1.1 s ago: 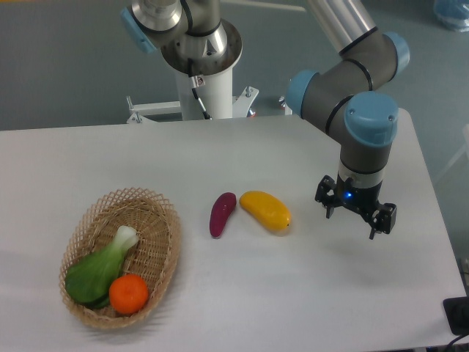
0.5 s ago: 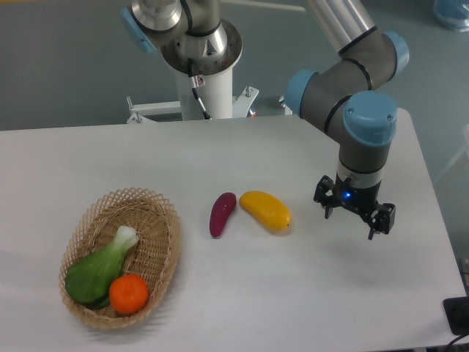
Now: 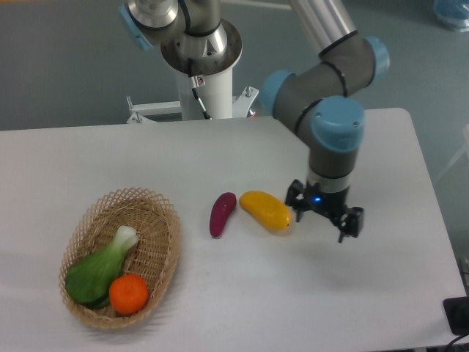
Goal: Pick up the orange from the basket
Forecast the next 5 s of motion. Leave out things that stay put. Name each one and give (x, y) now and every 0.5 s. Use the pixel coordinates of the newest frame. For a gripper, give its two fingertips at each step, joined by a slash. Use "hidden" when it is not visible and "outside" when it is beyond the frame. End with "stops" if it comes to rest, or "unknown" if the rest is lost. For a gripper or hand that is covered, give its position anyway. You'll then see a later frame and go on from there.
round orange fruit: (129, 294) (129, 294) (129, 294) (129, 294) (129, 294) (129, 294) (129, 295) (142, 291) (180, 274) (217, 258) (255, 247)
gripper: (345, 238)/(307, 218) (284, 245)/(244, 229) (223, 258)/(181, 247) (167, 275)/(122, 270) (141, 281)/(97, 279) (145, 284)/(102, 283) (149, 290)/(106, 291) (144, 292)/(112, 292) (150, 286)/(115, 286) (228, 257)/(195, 255) (282, 245)/(251, 237)

